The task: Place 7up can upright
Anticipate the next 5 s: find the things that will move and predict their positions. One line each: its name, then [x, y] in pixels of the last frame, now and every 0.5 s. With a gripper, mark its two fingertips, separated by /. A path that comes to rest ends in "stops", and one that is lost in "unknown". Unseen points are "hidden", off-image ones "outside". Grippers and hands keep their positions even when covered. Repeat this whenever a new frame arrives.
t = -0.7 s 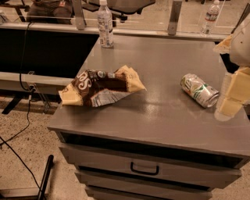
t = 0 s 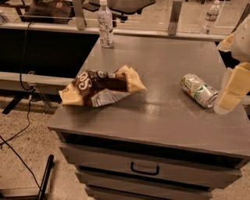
silver and green 7up can: [200, 91] [200, 91] [200, 91] [200, 91] [200, 91] [200, 91] [198, 92] [197, 90] [196, 80] [195, 75] [200, 73]
robot gripper with yellow fingers: [220, 111]/[218, 48] [204, 103]/[210, 55] [188, 96]/[201, 62] [177, 92]/[195, 68] [176, 94]/[196, 72] [175, 96]/[196, 76] [175, 95]/[193, 79] [176, 90]/[188, 77] [177, 80]/[187, 68] [179, 75]/[188, 61] [187, 72]/[197, 57]

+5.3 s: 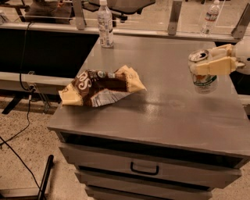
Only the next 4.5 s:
silver and green 7up can: [203, 71] [204, 77] [205, 82] [205, 89] [203, 94] [202, 97] [201, 101] stops
robot gripper with yellow fingers: [193, 70]/[203, 54] [196, 75]/[206, 59] [200, 80]/[209, 64] [201, 88]/[210, 72] [201, 94]/[210, 78] [200, 99]/[210, 82] [199, 104]/[210, 86] [205, 112]/[212, 83] [211, 121]/[215, 79] [219, 120]/[232, 75]

